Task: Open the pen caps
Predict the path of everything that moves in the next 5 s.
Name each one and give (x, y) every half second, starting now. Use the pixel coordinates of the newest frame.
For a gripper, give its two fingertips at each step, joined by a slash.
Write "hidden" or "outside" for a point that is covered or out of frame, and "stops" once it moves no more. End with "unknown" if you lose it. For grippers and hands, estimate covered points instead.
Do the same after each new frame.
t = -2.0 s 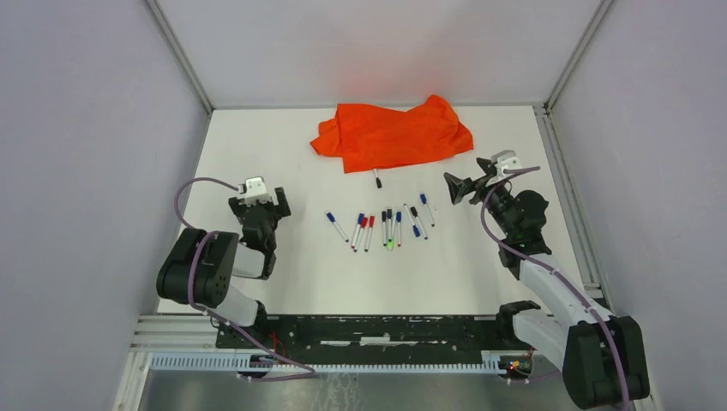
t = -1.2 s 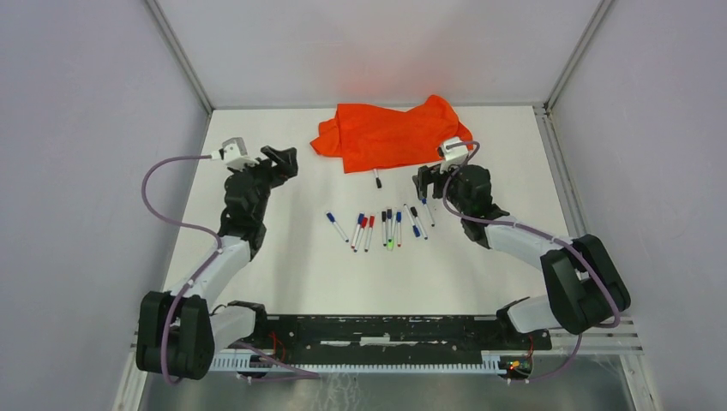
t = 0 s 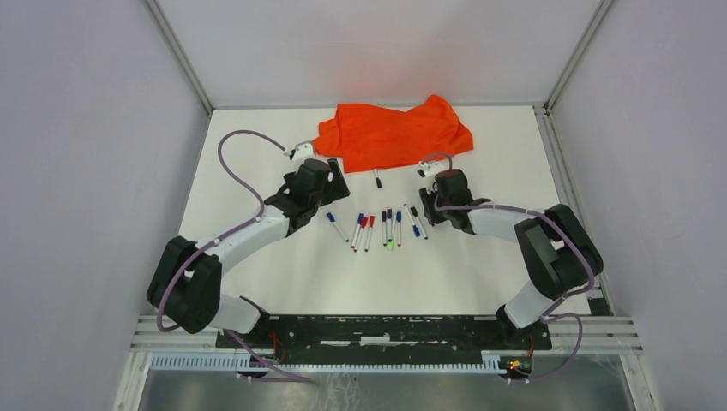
white pen with blue cap: (427, 209) (429, 213) (406, 208) (400, 213) (398, 216) stops
robot's left gripper: (315, 193)/(343, 183) (321, 193)/(348, 184) (365, 190)/(387, 181) (382, 204)/(398, 196) (381, 206)/(394, 199) (378, 200)/(390, 194) (380, 201)/(389, 196) (384, 202)/(385, 202) stops
robot's right gripper: (426, 213)/(431, 211) (430, 217)/(430, 217) (405, 213)/(405, 213) (387, 216)/(387, 216) (387, 217)/(387, 217) (387, 218)/(387, 218) (385, 221)/(385, 221) stops

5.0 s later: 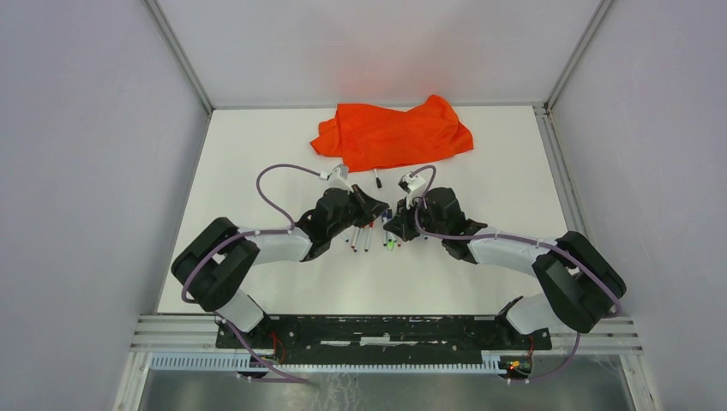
white pen with blue cap: (394, 217) (398, 217) (408, 227) (428, 222) (441, 209) (445, 208) (446, 208) hidden hidden hidden hidden
robot's left gripper: (387, 206)/(387, 206) (391, 196)/(392, 196) (388, 169)/(388, 169) (357, 176)/(358, 176) (341, 189)/(342, 189) (331, 191)/(338, 190) (327, 193)/(344, 191) (326, 195)/(344, 191) (327, 191)/(345, 188) (327, 190)/(345, 186) (344, 190)/(361, 186)
robot's right gripper: (385, 226)/(385, 226) (394, 218)/(394, 218) (408, 233)/(408, 233) (426, 221)/(426, 221) (442, 208)/(442, 208) (437, 205)/(444, 203) (435, 204)/(443, 201) (421, 211)/(429, 207) (417, 219)/(425, 214) stops

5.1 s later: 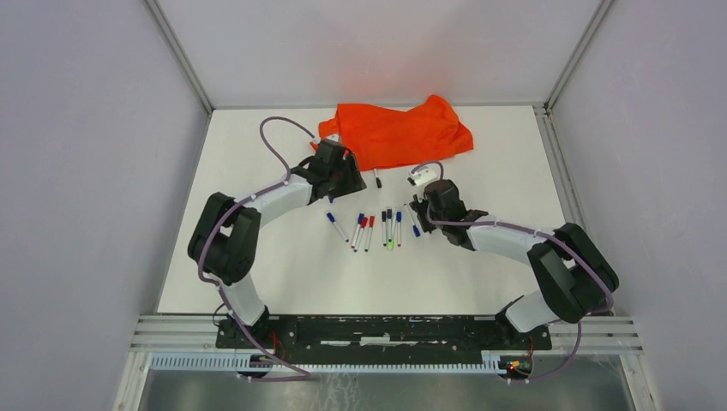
white pen with black cap: (421, 218) (409, 215) (402, 210) (403, 210) (403, 210) (404, 210) (405, 210) (412, 218) (420, 220) (430, 217) (437, 212)
robot's left gripper: (348, 191)/(365, 186) (379, 194)/(395, 188) (388, 197)/(403, 191) (394, 198)/(403, 194) (398, 200)/(399, 199) (399, 201)/(400, 200) (397, 198)/(398, 198) (387, 168)/(388, 167) (363, 172)/(364, 172) (347, 186)/(348, 186) (343, 197)/(347, 196)
robot's right gripper: (420, 216)/(420, 216) (406, 215)/(406, 215) (398, 211)/(398, 211) (395, 207)/(395, 207) (395, 210)/(395, 210) (393, 212)/(395, 211) (395, 211)/(395, 211) (408, 220)/(408, 220) (421, 225)/(421, 225) (434, 218)/(434, 218) (438, 214)/(438, 214)

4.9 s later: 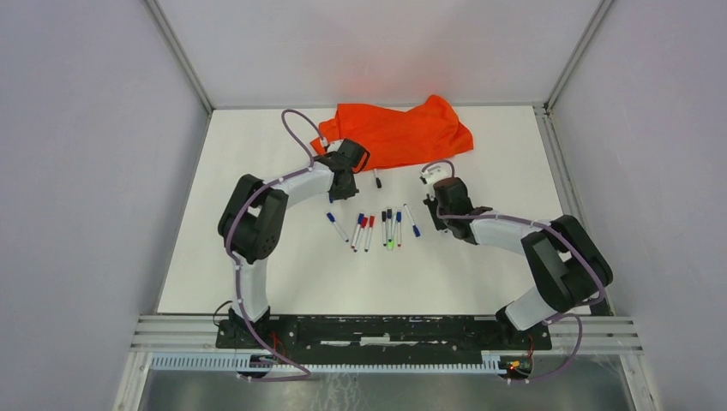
robot's left gripper: (343, 196)/(347, 196) (337, 196)/(346, 194) (335, 190)/(349, 186) (355, 194)/(369, 191) (361, 196)/(375, 193) (361, 193)/(376, 191) (355, 206)/(372, 204) (380, 233)/(396, 238) (390, 245)/(405, 253) (394, 245)/(409, 253) (403, 249)/(416, 259)
robot's right gripper: (438, 215)/(438, 215) (437, 209)/(440, 207) (432, 201)/(441, 197) (410, 210)/(418, 205) (404, 216)/(411, 211) (407, 214)/(408, 213) (413, 219)/(413, 219) (409, 223)/(409, 223) (409, 214)/(409, 214) (410, 230)/(410, 230) (412, 227)/(412, 227)

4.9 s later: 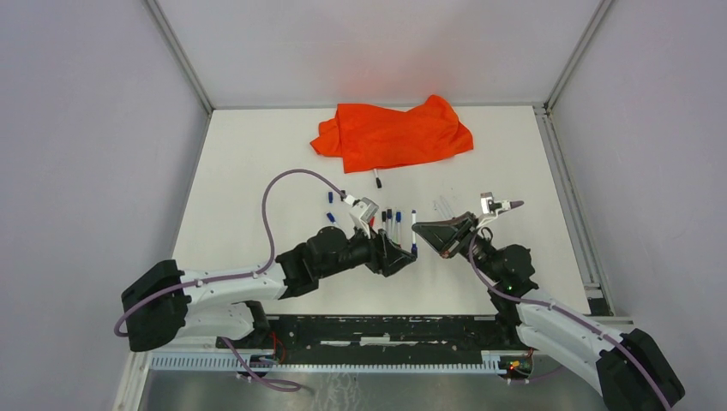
white pen with blue cap: (413, 234) (412, 233) (412, 234) (412, 236) (411, 239) (416, 240) (422, 222) (422, 192) (427, 202) (430, 209) (430, 210)
robot's left gripper: (402, 247)/(415, 256) (409, 251)/(421, 262) (416, 253)/(426, 263) (421, 257)/(427, 263) (421, 260)/(424, 263) (421, 262)/(423, 264) (416, 253)/(419, 254) (392, 252)/(395, 253) (351, 202)/(355, 201) (347, 195)/(350, 194) (345, 195)/(349, 194)
robot's right gripper: (412, 226)/(412, 226) (410, 226)/(410, 226) (410, 227)/(410, 227) (411, 230)/(411, 230) (411, 232)/(411, 232) (406, 232)/(407, 231) (404, 221)/(404, 221) (409, 183)/(409, 183) (420, 204)/(420, 204) (426, 209)/(426, 209) (430, 210)/(430, 210)

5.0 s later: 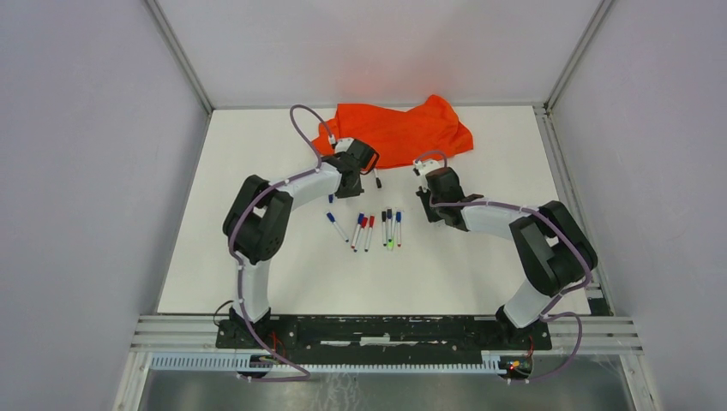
robot's left gripper: (346, 194)/(349, 193) (343, 195)/(352, 194) (344, 190)/(355, 187) (344, 199)/(354, 196) (344, 198)/(355, 195) (344, 198)/(354, 196) (344, 200)/(354, 197) (343, 201)/(354, 199) (343, 201)/(354, 199) (344, 202)/(355, 199) (353, 203)/(370, 197)
robot's right gripper: (430, 210)/(430, 210) (429, 209)/(433, 207) (414, 216)/(421, 213) (399, 232)/(406, 228) (396, 232)/(403, 228) (392, 230)/(400, 227) (388, 226)/(396, 223) (391, 228)/(398, 225) (392, 229)/(399, 226) (397, 227)/(398, 227) (406, 234)/(407, 234)

